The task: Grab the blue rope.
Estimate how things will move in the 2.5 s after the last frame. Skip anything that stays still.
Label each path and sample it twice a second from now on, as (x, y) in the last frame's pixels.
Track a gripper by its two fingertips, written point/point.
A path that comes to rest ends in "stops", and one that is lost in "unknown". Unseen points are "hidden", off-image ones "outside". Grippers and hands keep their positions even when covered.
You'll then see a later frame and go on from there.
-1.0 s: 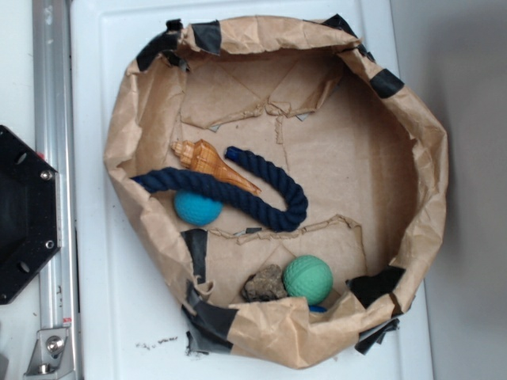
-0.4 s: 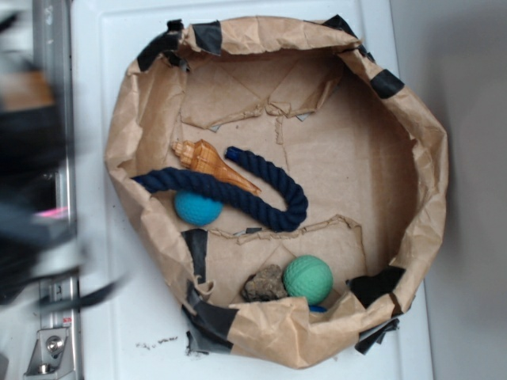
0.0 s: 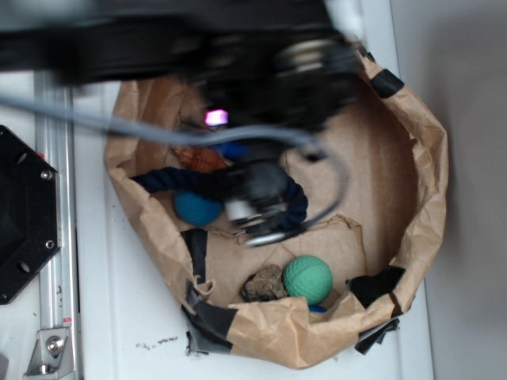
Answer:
dark blue rope: (236, 191) hidden hidden (236, 191) (254, 179) (298, 149)
black robot gripper: (255, 158)/(265, 91) (244, 214)/(259, 141) (234, 221)/(251, 157) (231, 214)/(246, 166) (252, 186)/(259, 163) (301, 150)/(306, 125)

